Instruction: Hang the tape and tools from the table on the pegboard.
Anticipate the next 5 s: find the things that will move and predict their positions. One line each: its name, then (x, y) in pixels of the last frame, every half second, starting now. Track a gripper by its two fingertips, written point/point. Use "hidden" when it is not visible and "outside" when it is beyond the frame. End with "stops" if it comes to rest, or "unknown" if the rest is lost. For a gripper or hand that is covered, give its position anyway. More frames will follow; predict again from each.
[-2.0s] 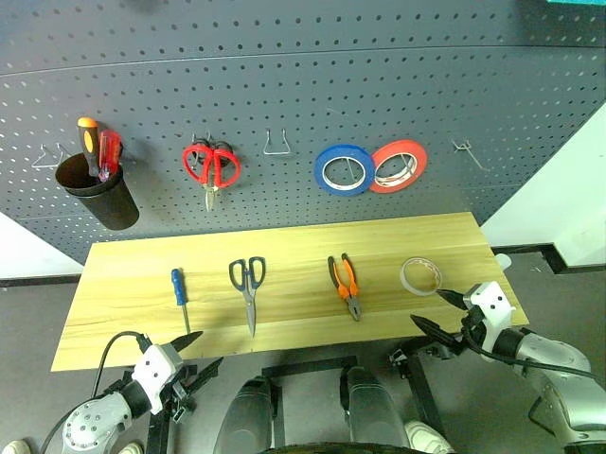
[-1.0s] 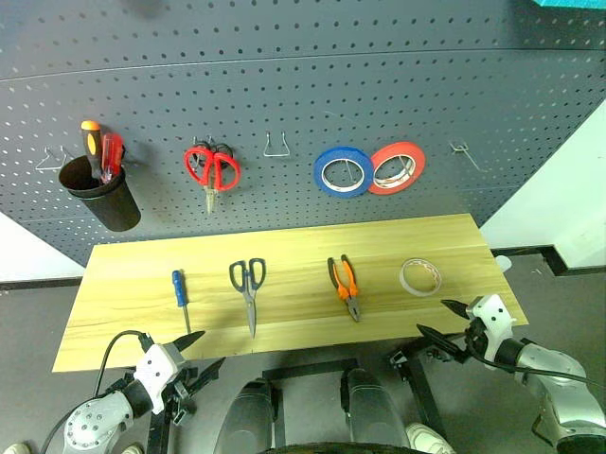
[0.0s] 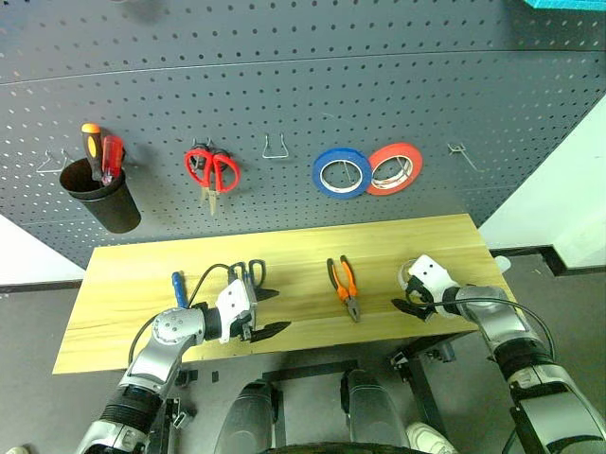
white tape roll: (420, 277) (430, 249) (443, 213) (454, 172) (468, 176) (451, 166) (451, 166) (451, 166) (441, 166) stops
orange and black pliers: (346, 287) (344, 287) (343, 287) (342, 287) (342, 287) (339, 286) (339, 286) (339, 286) (339, 285) (334, 272) (311, 215)
blue screwdriver: (181, 303) (180, 303) (179, 304) (178, 305) (178, 305) (175, 305) (175, 305) (175, 305) (174, 306) (171, 308) (170, 308)
left gripper: (279, 292)/(291, 323) (275, 292)/(287, 321) (266, 288)/(282, 314) (262, 279)/(280, 305) (266, 272)/(284, 301) (247, 285)/(265, 311) (239, 284)/(253, 309) (240, 282)/(257, 307) (245, 278)/(259, 303) (239, 269)/(255, 296) (212, 208)/(236, 236)
right gripper: (405, 281)/(391, 301) (416, 256)/(404, 271) (429, 225)/(421, 232) (442, 189)/(437, 190) (454, 188)/(450, 189) (390, 252)/(380, 274) (347, 280)/(336, 299) (335, 279)/(326, 292) (335, 283)/(323, 289) (334, 273)/(324, 278) (315, 217)/(303, 228)

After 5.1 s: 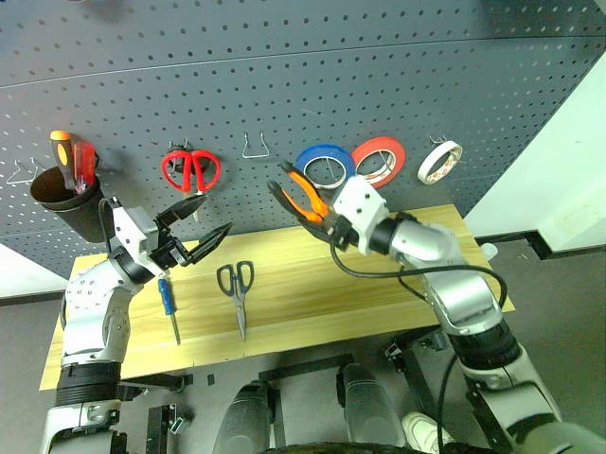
white tape roll: (439, 163) (440, 164) (448, 157) (454, 149) (460, 145) (463, 146) (469, 148) (473, 151) stops
orange and black pliers: (307, 203) (240, 102) (242, 87) (245, 69) (246, 69) (249, 92) (261, 108) (268, 106) (272, 107) stops
blue-handled scissors: (239, 294) (239, 294) (237, 290) (236, 285) (235, 283) (237, 282) (241, 281) (244, 280) stops
blue screwdriver: (169, 308) (169, 308) (168, 305) (166, 300) (165, 298) (167, 296) (170, 293) (173, 291) stops
left gripper: (206, 196)/(232, 224) (169, 184)/(201, 206) (152, 197)/(189, 217) (138, 204)/(178, 223) (145, 208)/(186, 227) (151, 214)/(191, 232) (159, 239)/(196, 251) (189, 283)/(222, 286) (239, 288)/(267, 290) (240, 284)/(261, 285) (244, 283)/(254, 284)
right gripper: (312, 206)/(298, 218) (252, 100)/(226, 131) (258, 85)/(227, 112) (265, 66)/(229, 91) (263, 64)/(228, 91) (266, 65)/(227, 99) (292, 105)/(258, 155) (329, 225)/(319, 279) (345, 254)/(339, 303) (347, 261)/(341, 310) (351, 274)/(348, 323)

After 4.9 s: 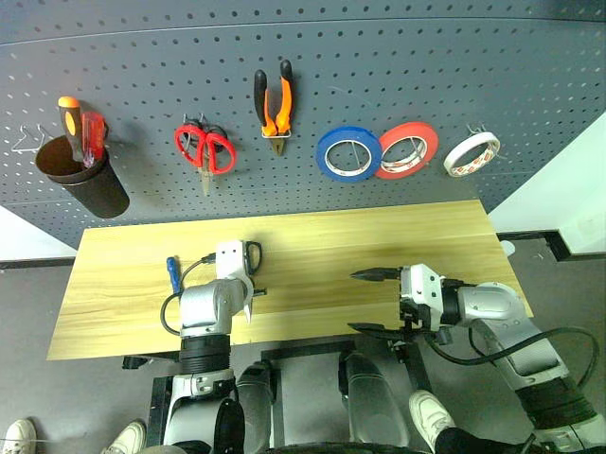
white tape roll: (472, 153) (470, 153) (473, 155) (472, 158) (466, 163) (464, 163) (467, 166) (461, 166) (459, 166) (459, 166) (472, 169)
orange and black pliers: (275, 108) (272, 108) (276, 109) (277, 112) (276, 117) (274, 119) (279, 121) (276, 123) (276, 123) (274, 121) (285, 121)
blue-handled scissors: (245, 276) (247, 276) (214, 270) (164, 212) (158, 175) (190, 184) (200, 173) (200, 174) (202, 172) (197, 169) (206, 168)
blue screwdriver: (176, 289) (174, 290) (177, 289) (178, 289) (177, 292) (176, 294) (180, 293) (178, 295) (178, 296) (161, 279) (71, 155)
left gripper: (244, 283)/(254, 284) (244, 283)/(254, 284) (210, 280)/(219, 280) (173, 228)/(181, 230) (165, 195)/(178, 198) (174, 198)/(199, 203) (174, 283)/(192, 277) (169, 278)/(192, 277) (169, 280)/(179, 280) (159, 264)/(168, 264) (57, 140)/(74, 142)
right gripper: (350, 275)/(347, 324) (354, 270)/(351, 317) (347, 262)/(343, 308) (337, 236)/(332, 289) (332, 224)/(328, 277) (333, 225)/(328, 278) (334, 233)/(328, 285) (333, 251)/(330, 303) (339, 260)/(337, 312) (339, 222)/(330, 276) (334, 182)/(324, 241)

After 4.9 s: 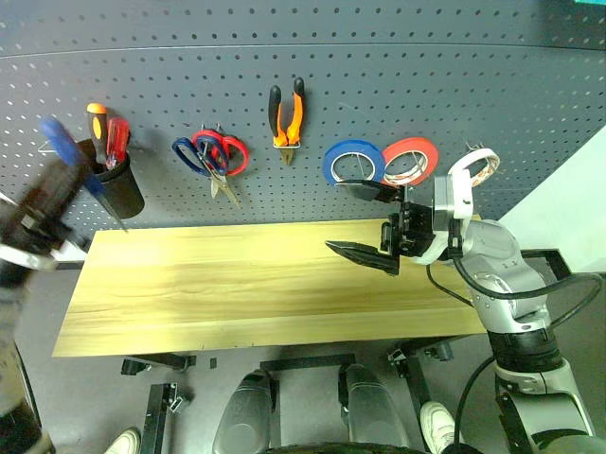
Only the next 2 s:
blue screwdriver: (80, 168) (35, 102) (78, 152) (92, 170) (100, 173)
left gripper: (66, 156)/(85, 159) (17, 76)/(31, 75) (4, 77)/(41, 81) (110, 217)/(142, 233) (165, 308)/(191, 324)
right gripper: (334, 183)/(325, 242) (333, 179)/(323, 236) (336, 181)/(326, 235) (355, 219)/(343, 267) (417, 277)/(398, 314)

